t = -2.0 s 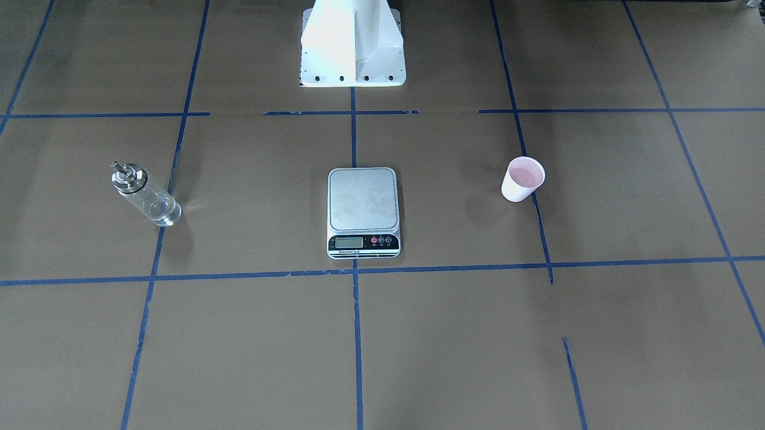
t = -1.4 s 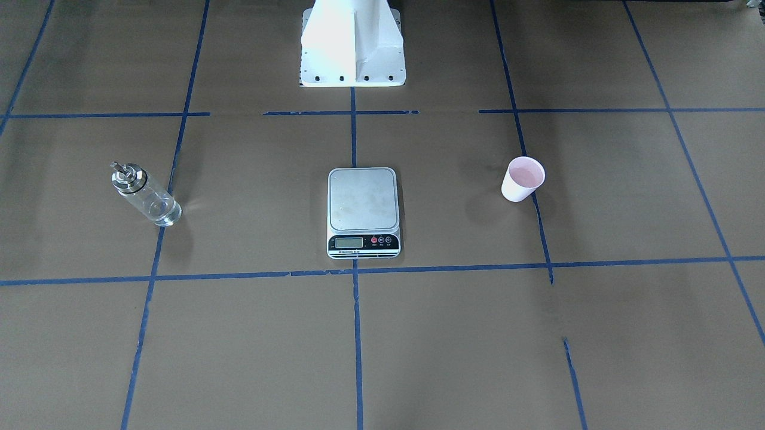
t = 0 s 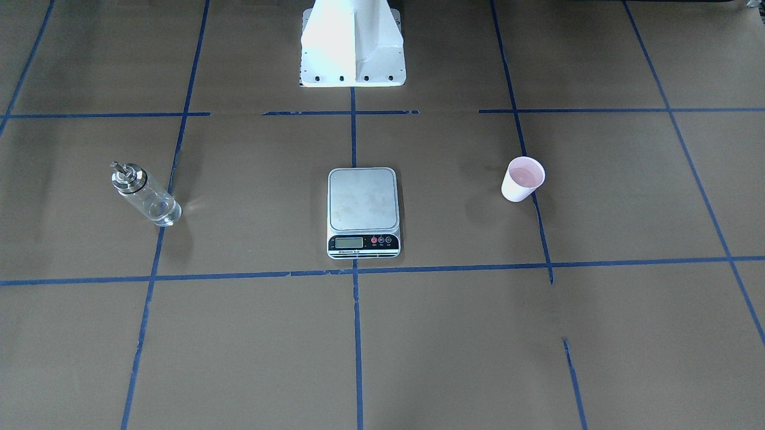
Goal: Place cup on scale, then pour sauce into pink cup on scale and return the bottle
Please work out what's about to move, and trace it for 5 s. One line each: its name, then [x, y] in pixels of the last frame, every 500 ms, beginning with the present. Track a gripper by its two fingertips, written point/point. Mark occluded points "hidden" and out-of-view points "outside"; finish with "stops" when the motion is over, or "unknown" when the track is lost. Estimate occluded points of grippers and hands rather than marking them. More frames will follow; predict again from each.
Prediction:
pink cup: [522, 179] [522, 179] [522, 179] [522, 179] [523, 179] [517, 178] [483, 176] [431, 176] [389, 194] [375, 192] [365, 187]
robot's left gripper: outside [705, 146]/[663, 133] [593, 156]/[569, 155] [551, 165]/[535, 166] [551, 172]/[537, 173] [540, 173]/[539, 173] [518, 169]/[518, 169] [452, 169]/[452, 169] [410, 189]/[409, 189] [389, 185]/[388, 185] [385, 180]/[384, 180]

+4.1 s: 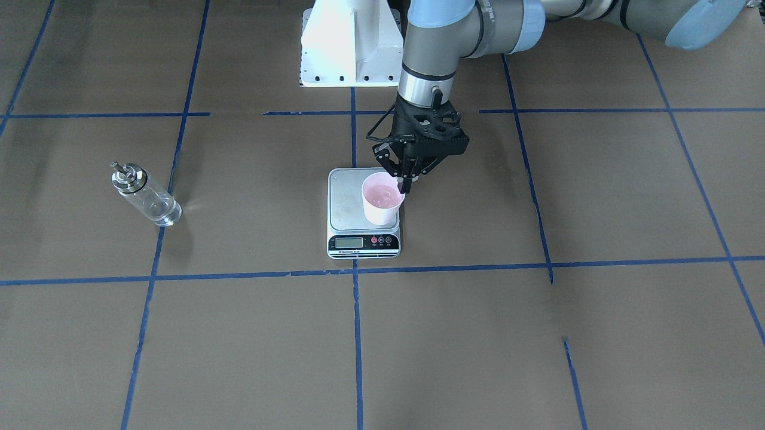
pink cup: [382, 197] [373, 191] [365, 186] stops
robot's left gripper: [404, 190]/[403, 190] [388, 183]/[387, 184] [385, 180]/[384, 180] [385, 179]/[384, 179] [387, 182]/[386, 182] [400, 180]/[380, 178] [449, 172]/[402, 164] [603, 186]/[548, 176] outside/[741, 184] outside outside
robot's right gripper: outside outside outside outside outside outside outside outside [82, 129]/[38, 142] [139, 130]/[96, 134] [167, 145]/[124, 145]

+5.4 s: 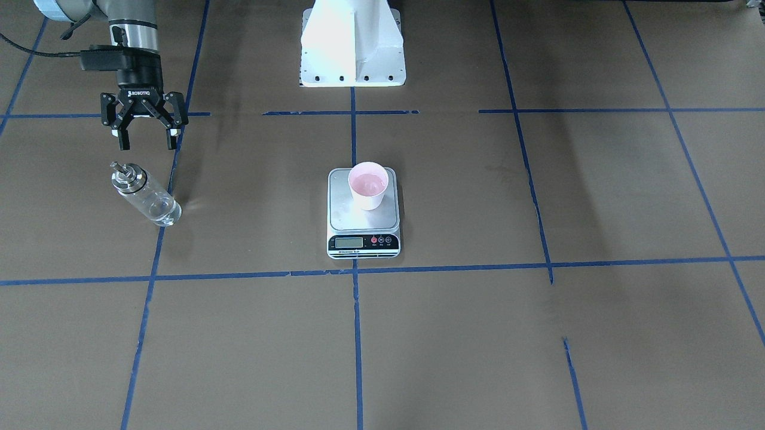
clear bottle with metal spout: [147, 195] [147, 195] [147, 195] [147, 195] [147, 195] [147, 195] [147, 195] [147, 195] [146, 195] [147, 188] [159, 174]
robot's right gripper: [172, 149]/[128, 150] [173, 149]/[130, 150] [180, 158]/[137, 158] [184, 175]/[140, 174] [179, 178]/[135, 176] [173, 181]/[127, 179] [178, 196]/[133, 192] [170, 205]/[125, 199] [167, 207]/[124, 202] [159, 206]/[126, 202] [176, 192]/[140, 188]

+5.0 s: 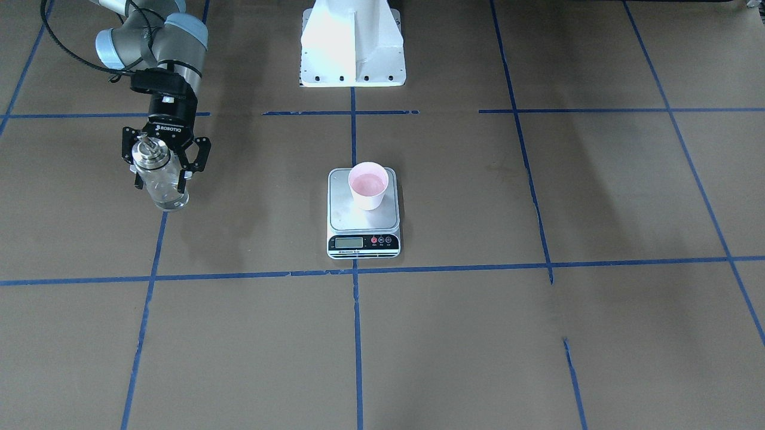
clear bottle with metal spout: [160, 173] [198, 171] [236, 171] [273, 172] [284, 174] stops
robot's right gripper: [179, 191]/[142, 187] [209, 186]/[171, 183] [245, 178]/[210, 173] [288, 185]/[263, 176] [290, 192]/[272, 182] [284, 195]/[275, 183] [284, 192]/[281, 179] stops

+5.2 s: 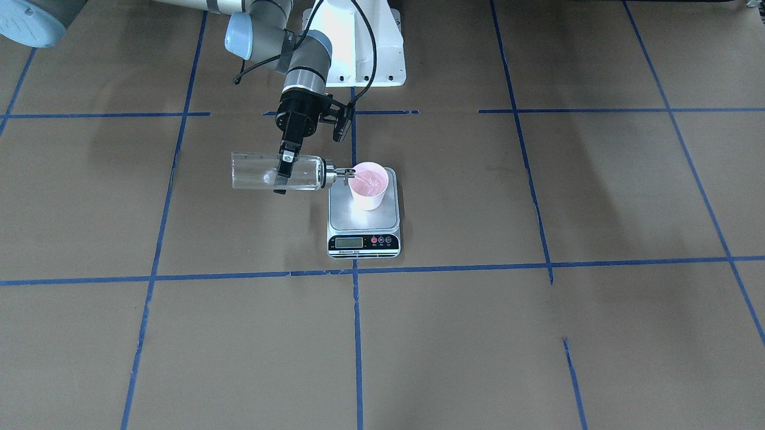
clear bottle with metal spout: [285, 172] [286, 171] [287, 169] [287, 168] [285, 168] [279, 169] [238, 169] [196, 170] [159, 171] [158, 176] [159, 179]
robot's right gripper: [280, 190]/[284, 175] [279, 190]/[284, 175] [283, 189]/[285, 173] [290, 187]/[285, 171] [298, 187]/[283, 173] [296, 182]/[269, 177] [270, 174]/[235, 176] [208, 170]/[173, 177] [179, 183]/[145, 189] [176, 190]/[142, 194] [179, 191]/[145, 195]

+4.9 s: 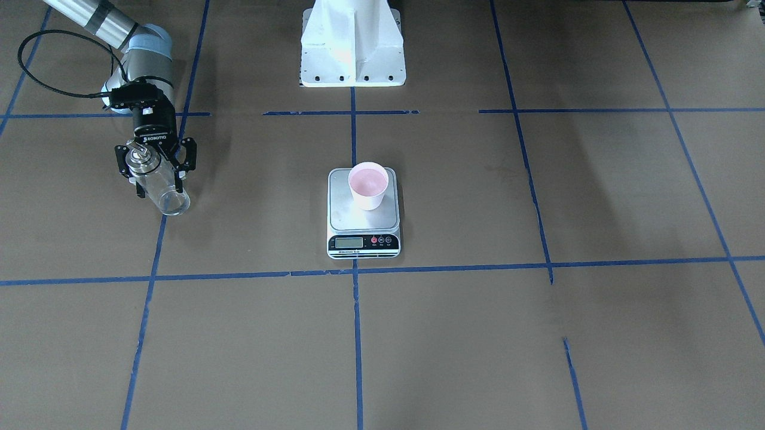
robot's right gripper: [178, 191]/[144, 195] [182, 190]/[148, 195] [188, 186]/[144, 192] [190, 184]/[144, 190] [191, 179]/[144, 186] [186, 168]/[136, 174] [173, 155]/[121, 159] [170, 136]/[116, 140] [167, 111]/[111, 119] [191, 108]/[135, 116] [247, 95]/[196, 94]

